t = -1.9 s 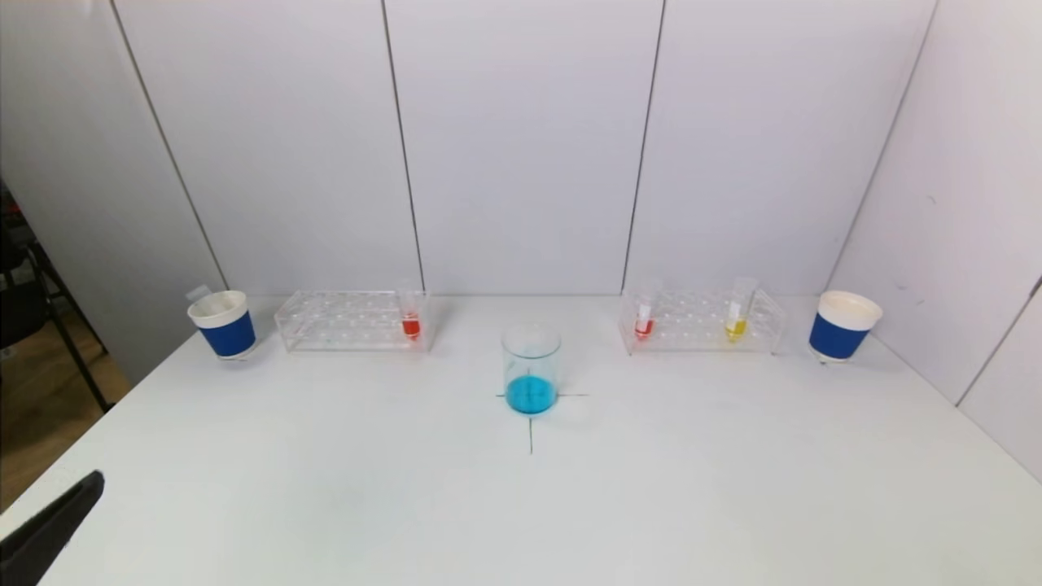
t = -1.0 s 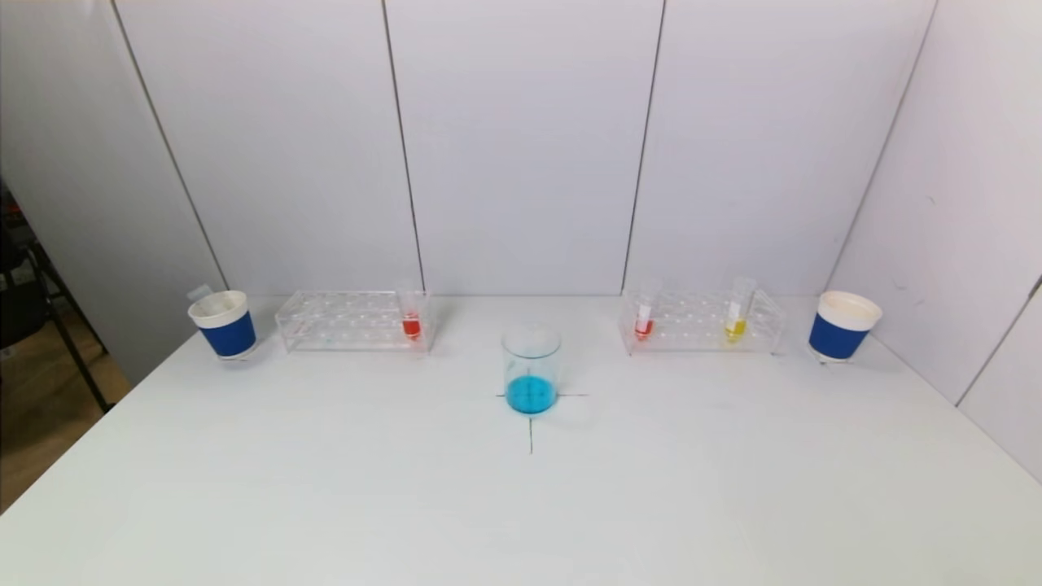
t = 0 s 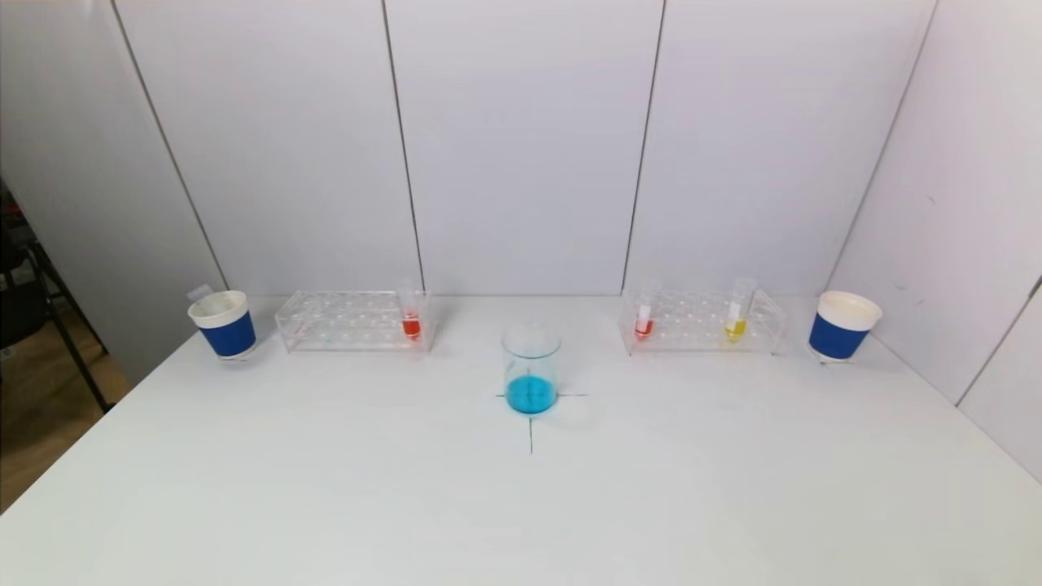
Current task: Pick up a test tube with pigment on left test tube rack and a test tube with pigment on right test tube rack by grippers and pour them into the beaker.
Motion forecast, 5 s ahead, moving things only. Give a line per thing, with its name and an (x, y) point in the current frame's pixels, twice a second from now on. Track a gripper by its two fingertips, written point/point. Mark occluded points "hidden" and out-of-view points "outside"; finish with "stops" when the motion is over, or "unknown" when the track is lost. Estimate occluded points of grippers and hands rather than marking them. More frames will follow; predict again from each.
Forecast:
robot's right gripper: outside outside outside outside (966, 267)/outside (836, 263)/(922, 258) (784, 289)/(858, 286) (756, 310)/(823, 308) (739, 319)/(802, 317) (728, 320)/(789, 319) (723, 317)/(782, 315)

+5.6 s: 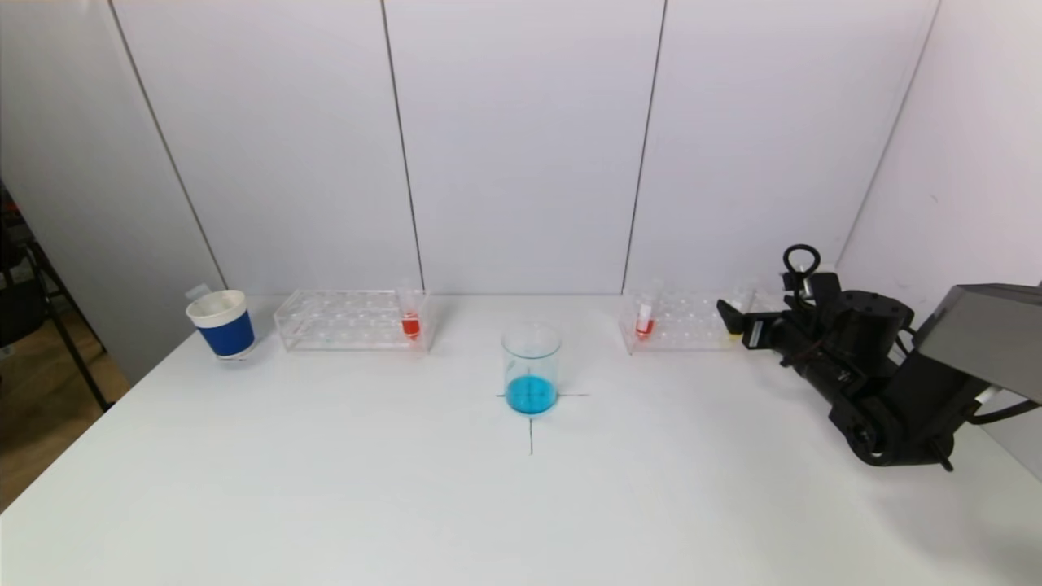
test tube with yellow pigment: (739, 311) (739, 311) (739, 311) (739, 311) (739, 311) (739, 311) (739, 311) (740, 311) (741, 311) (744, 305) (752, 288)
robot's right gripper: (719, 312)/(778, 311) (713, 304)/(770, 303) (707, 304)/(764, 302) (706, 302)/(762, 300) (706, 301)/(762, 299) (705, 303)/(761, 300) (706, 302)/(759, 300) (724, 301)/(741, 300) (725, 301)/(741, 300) (728, 294)/(743, 293) (736, 276)/(752, 275)

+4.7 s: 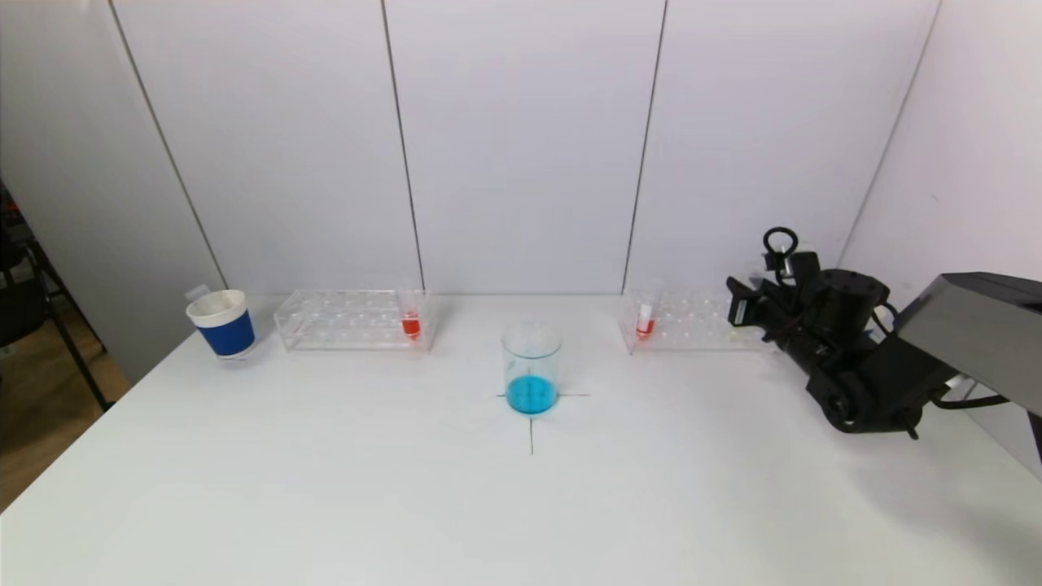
test tube with yellow pigment: (746, 303) (757, 278) (766, 224) (769, 165) (694, 136) (623, 142) (585, 171) (561, 212) (537, 252) (541, 265) (548, 271)
robot's right gripper: (731, 290)/(746, 289) (740, 268)/(756, 267) (748, 230)/(765, 229) (744, 160)/(762, 159) (665, 127)/(682, 122) (593, 143)/(606, 130) (556, 190)/(564, 171) (527, 246)/(531, 226) (518, 268)/(519, 248) (523, 282)/(522, 262) (532, 289)/(530, 271)

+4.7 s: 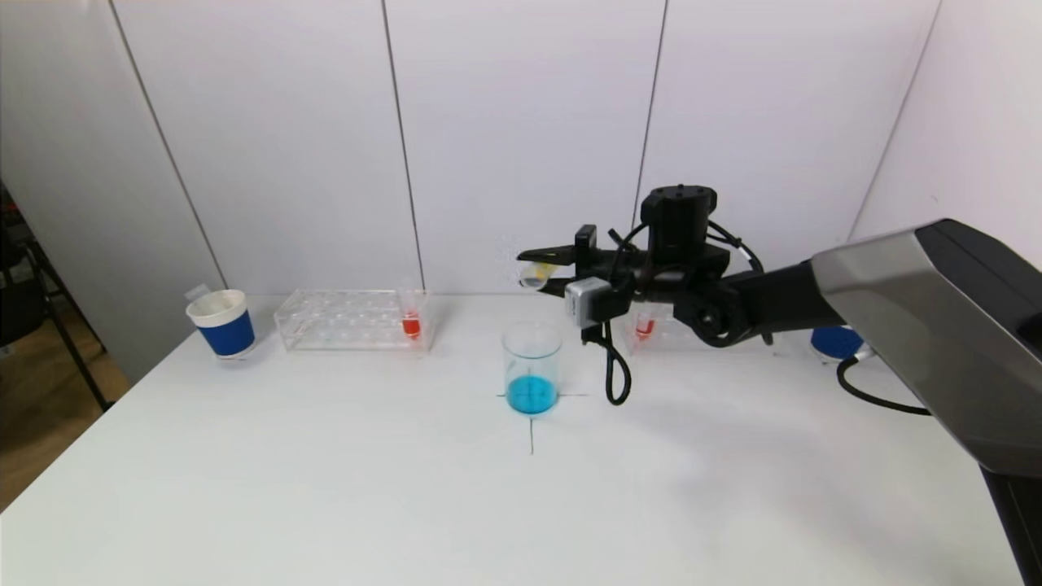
test tube with yellow pigment: (542, 269) (551, 272) (553, 276) (552, 278) (551, 275) (551, 261) (556, 244) (567, 223) (593, 194) (671, 146) (759, 115)
robot's right gripper: (526, 286)/(525, 267) (533, 289)/(531, 271) (535, 292)/(533, 274) (535, 295)/(531, 279) (534, 292)/(530, 276) (533, 280)/(527, 265) (533, 285)/(527, 270) (543, 281)/(539, 263) (579, 204)/(579, 184) (661, 158)/(668, 138) (735, 120)/(750, 105)

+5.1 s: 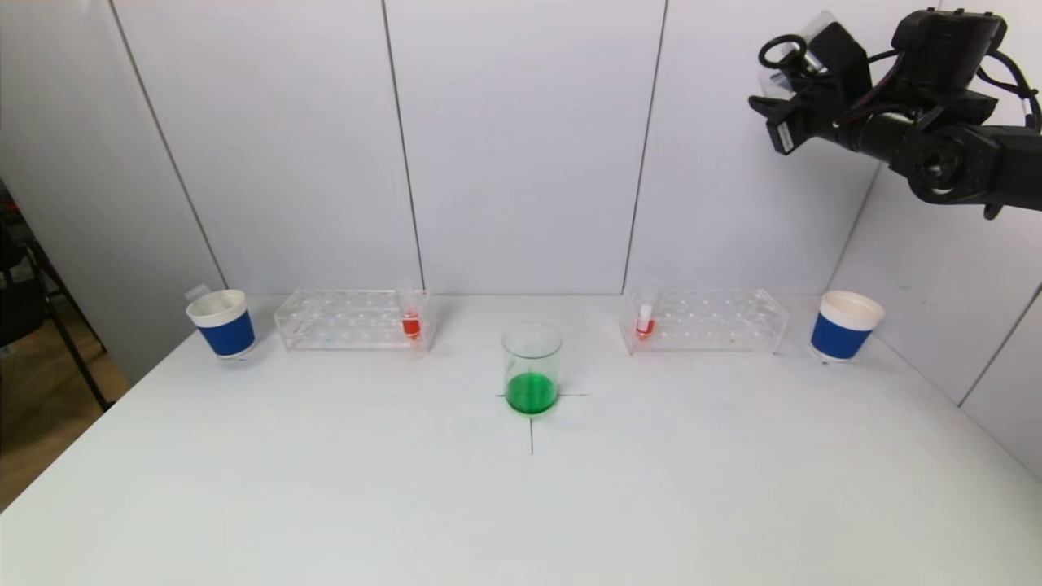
test tube with yellow pigment: (780, 107) (853, 121) (876, 184) (874, 208) (872, 232) (872, 254) (866, 269) (861, 279) (860, 283) stops
robot's right gripper: (755, 113)/(772, 100) (823, 118)/(843, 114) (850, 183)/(869, 184) (858, 212)/(877, 214) (852, 226)/(871, 228) (842, 245)/(860, 246) (840, 260)/(857, 261) (837, 270)/(854, 272) (836, 274)/(853, 276) stops

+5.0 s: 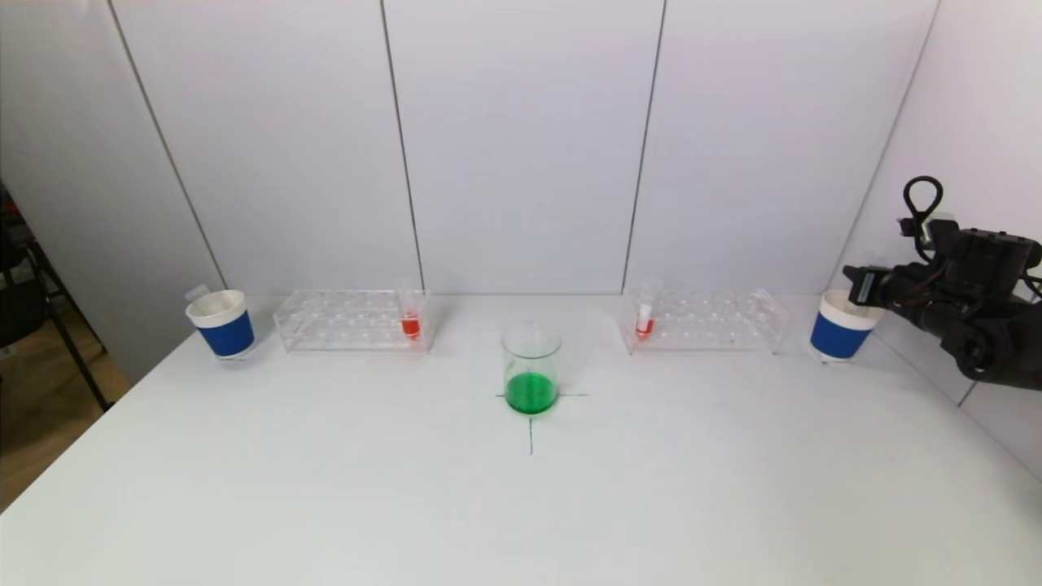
test tube with yellow pigment: (858, 290) (851, 315) stops
robot's right gripper: (836, 279)/(853, 281) (827, 279)/(866, 282) (820, 268)/(882, 274) (826, 234)/(895, 237) (808, 261)/(891, 262) (882, 316)/(984, 320) (984, 346)/outside outside outside outside outside

